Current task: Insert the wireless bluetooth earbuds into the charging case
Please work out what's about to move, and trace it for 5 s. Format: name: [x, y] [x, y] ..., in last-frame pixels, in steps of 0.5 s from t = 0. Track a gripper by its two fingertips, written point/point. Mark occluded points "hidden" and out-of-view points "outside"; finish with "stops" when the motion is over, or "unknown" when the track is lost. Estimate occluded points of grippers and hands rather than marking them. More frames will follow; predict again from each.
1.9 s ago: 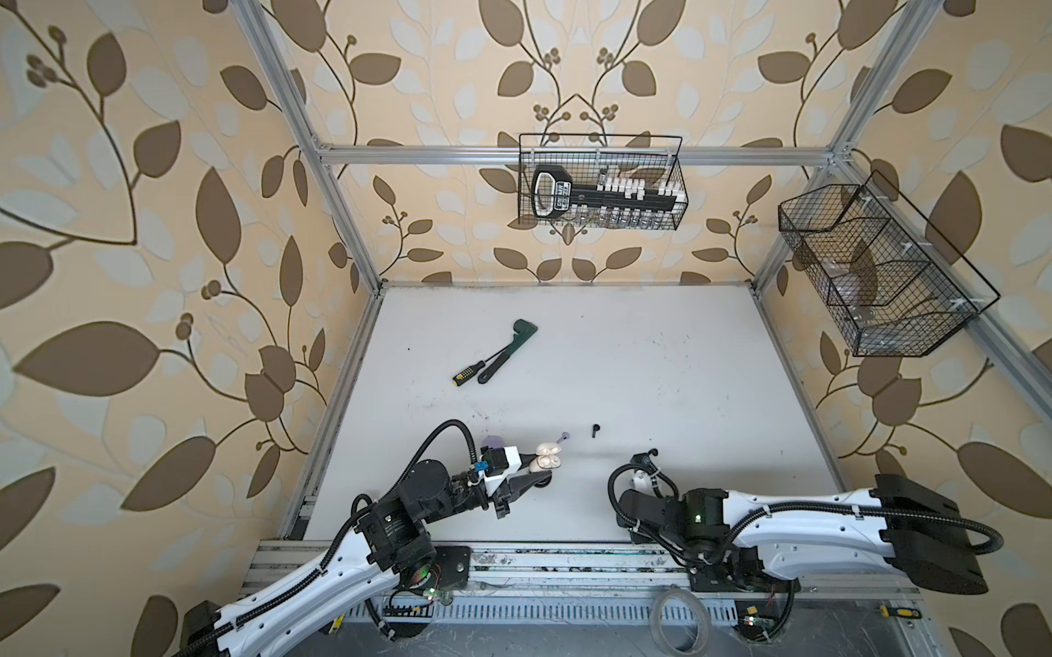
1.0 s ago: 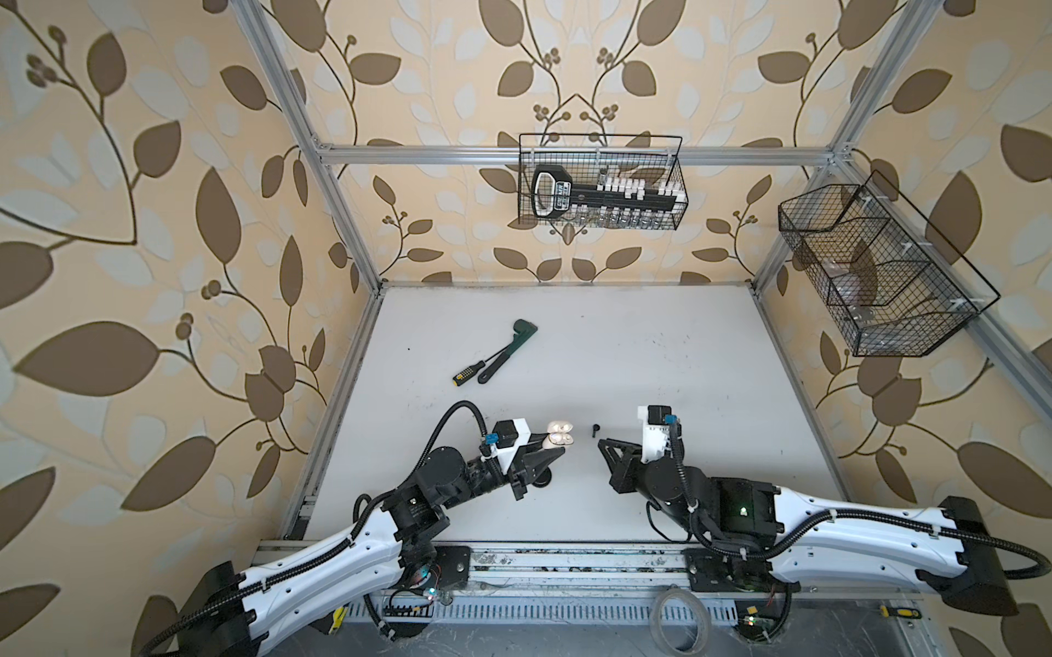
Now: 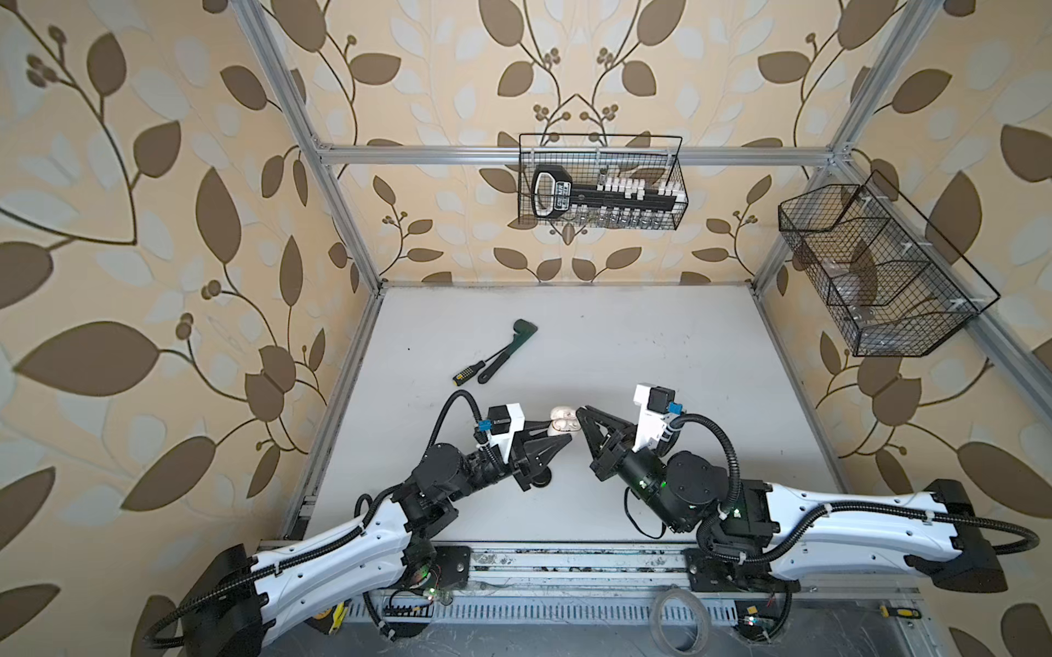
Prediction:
pale pink charging case: [564, 420] [560, 419] [559, 420] [554, 421] [550, 422] [546, 428] [549, 436] [554, 440] stops
pale pink earbud: hidden hidden hidden [568, 416] [567, 420] [564, 426] [566, 435] stops
robot's left gripper: [565, 425]/[569, 434] [560, 422]/[564, 431] [560, 423]/[563, 432] [554, 424]/[557, 432] [551, 425]/[555, 433] [546, 428]/[550, 438] [553, 441]/[555, 451] stops
robot's right gripper: [580, 411]/[582, 411] [574, 409]/[577, 408] [573, 411]/[575, 411] [571, 419]/[574, 418] [570, 425]/[574, 422] [566, 440]/[575, 432] [586, 435]/[593, 428] [574, 443]/[580, 437] [572, 447]/[577, 441] [572, 445]/[578, 439] [598, 429]/[602, 426]

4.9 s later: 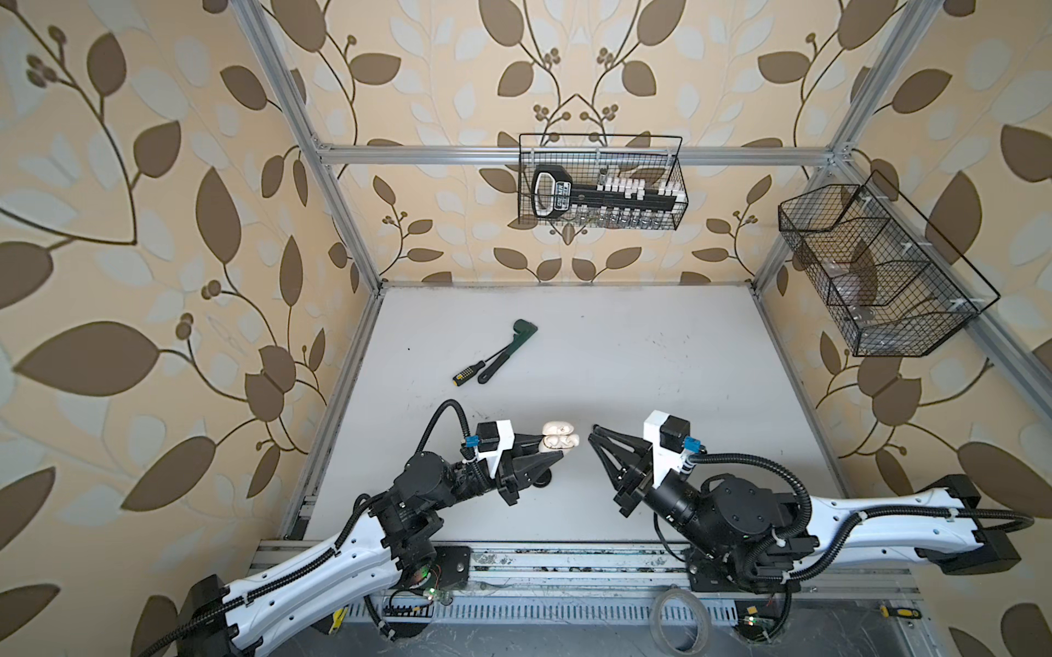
pale pink charging case: [559, 437] [556, 437] [556, 435] [554, 432] [555, 426] [559, 435] [554, 435] [561, 450] [561, 456] stops
pale pink earbud: [572, 440] [569, 440] [569, 439] [567, 436] [569, 430] [569, 440] [565, 442] [570, 457] [570, 463] stops
robot's left gripper: [557, 441]/[560, 450] [555, 441]/[558, 451] [555, 440]/[558, 450] [555, 437]/[558, 447] [556, 434]/[560, 444] [558, 440]/[562, 448] [552, 440]/[555, 450] [557, 454]/[559, 464] [559, 460]/[560, 470] stops
robot's right gripper: [590, 437]/[595, 432] [584, 438]/[587, 435] [575, 440]/[579, 437] [574, 437]/[577, 434] [572, 438]/[575, 435] [576, 442]/[582, 434] [606, 453]/[616, 433] [570, 500]/[574, 476] [578, 476]/[582, 459] [575, 475]/[577, 465] [566, 469]/[567, 466]

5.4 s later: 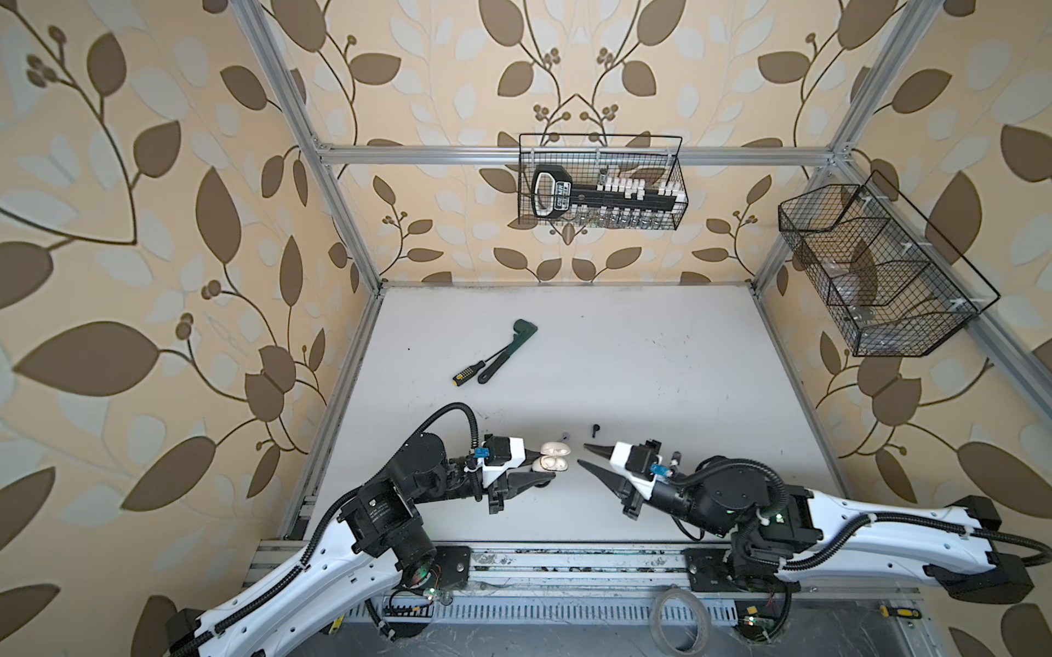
pale pink charging case: [552, 457] [557, 455] [560, 442] [561, 414] [569, 402] hidden hidden [569, 394] stops
robot's left gripper: [552, 460]/[554, 471] [556, 460]/[558, 471] [562, 458]/[563, 468] [558, 417]/[563, 423] [570, 408]/[576, 409] [568, 402]/[575, 401] [571, 394]/[577, 392] [545, 397]/[571, 392] [462, 403]/[496, 395] [432, 425]/[472, 410] [416, 434]/[455, 416]
robot's right gripper: [579, 461]/[584, 447] [579, 426]/[592, 413] [568, 441]/[576, 424] [625, 398]/[646, 387] [711, 393]/[738, 403] [700, 396]/[720, 404] [681, 398]/[704, 403] [679, 398]/[704, 403] [661, 403]/[686, 403] [571, 465]/[590, 443] [525, 478]/[547, 458]

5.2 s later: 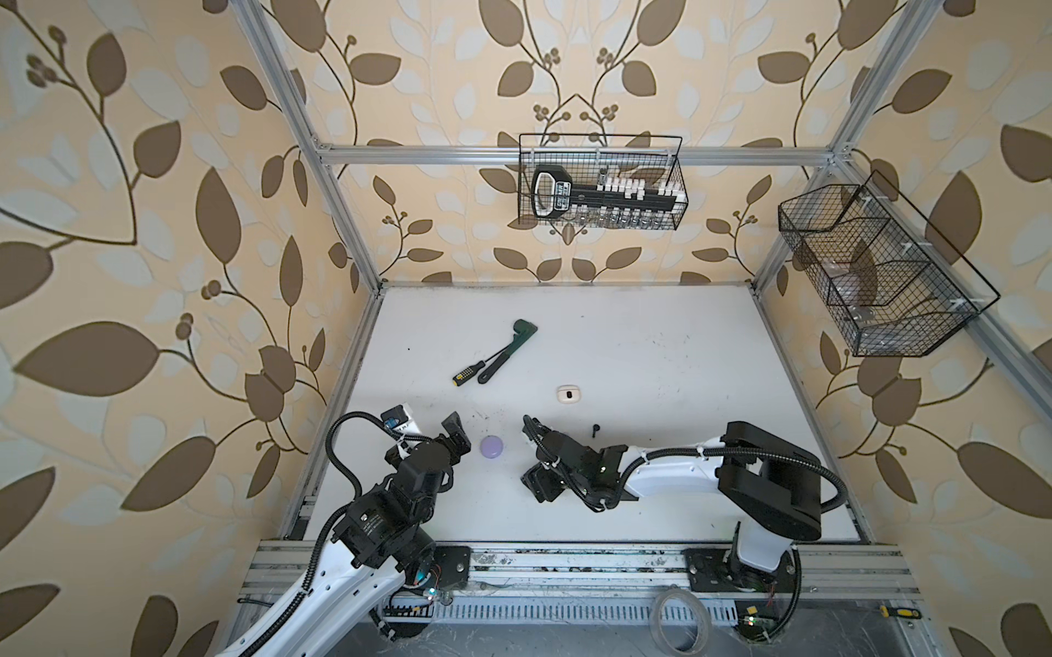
round black charging case: [541, 475] hidden [533, 485] hidden hidden [546, 480] [557, 440] [574, 435] [572, 437] [566, 442] [562, 445]
robot's left gripper: [416, 434]/[455, 417] [417, 434]/[456, 417] [417, 434]/[456, 417] [416, 434]/[455, 417] [417, 434]/[456, 418] [435, 433]/[472, 419] [500, 422]/[527, 425] [536, 427]/[549, 437] [557, 444]/[570, 458] stops
robot's right gripper: [523, 479]/[546, 459] [524, 496]/[545, 476] [526, 500]/[549, 478] [529, 498]/[546, 475] [529, 495]/[541, 478] [543, 488]/[554, 470] [552, 453]/[565, 434] [567, 448]/[580, 429] [567, 447]/[581, 428] [559, 459]/[571, 438] [555, 458]/[568, 438]

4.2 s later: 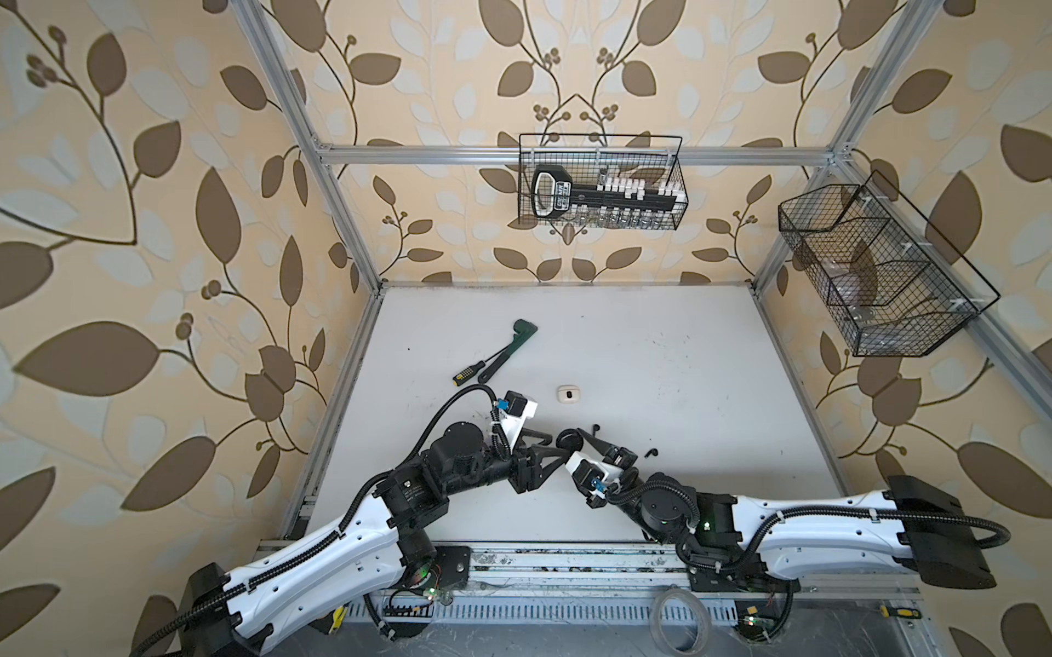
round black charging case: [569, 440] [565, 443] [562, 445] [563, 446] [564, 452] [568, 466] [572, 474] [572, 471] [566, 471] stops
robot's left gripper: [553, 440]/[567, 454] [557, 443]/[565, 453] [558, 443]/[566, 453] [564, 446]/[567, 451] [560, 455]/[563, 460] [572, 472]/[574, 479] [574, 476]/[575, 483] [574, 479]/[576, 486] [566, 479]/[568, 487] stops
robot's right gripper: [563, 454]/[576, 433] [556, 462]/[568, 441] [555, 458]/[568, 437] [555, 457]/[569, 437] [575, 470]/[594, 439] [576, 473]/[594, 446] [571, 476]/[589, 449] [579, 463]/[599, 441] [612, 445]/[637, 431] [664, 428]/[697, 440] [657, 435]/[691, 456]

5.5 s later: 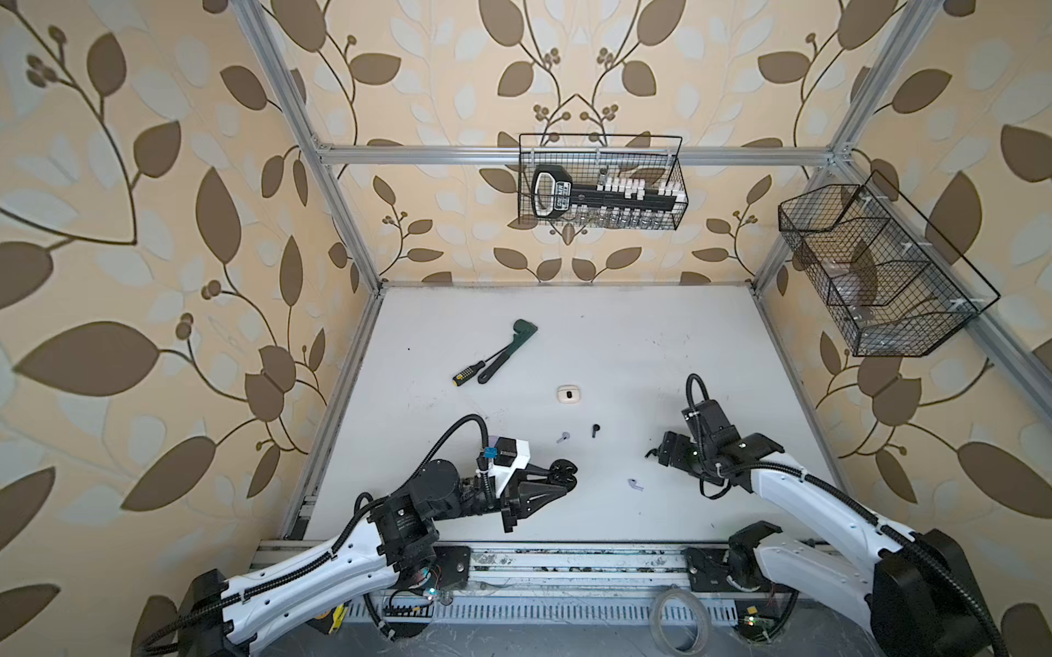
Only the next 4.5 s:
round black charging case: [562, 471] [562, 472] [562, 473] [562, 473] [562, 473] [562, 473] [564, 472] [573, 468] [582, 464] [596, 452]
robot's left gripper: [563, 480]/[565, 488] [562, 480]/[564, 488] [562, 480]/[564, 488] [563, 481]/[564, 488] [563, 481]/[564, 489] [563, 481]/[565, 489] [564, 481]/[565, 489] [566, 483]/[568, 490] [578, 479]/[580, 486] [598, 456]/[602, 462]
robot's right gripper: [659, 452]/[695, 466] [647, 441]/[676, 447] [649, 452]/[674, 455] [652, 454]/[670, 456] [653, 453]/[666, 456] [653, 456]/[666, 458] [656, 455]/[666, 456] [659, 453]/[665, 454] [658, 447]/[662, 449] [649, 437]/[653, 439]

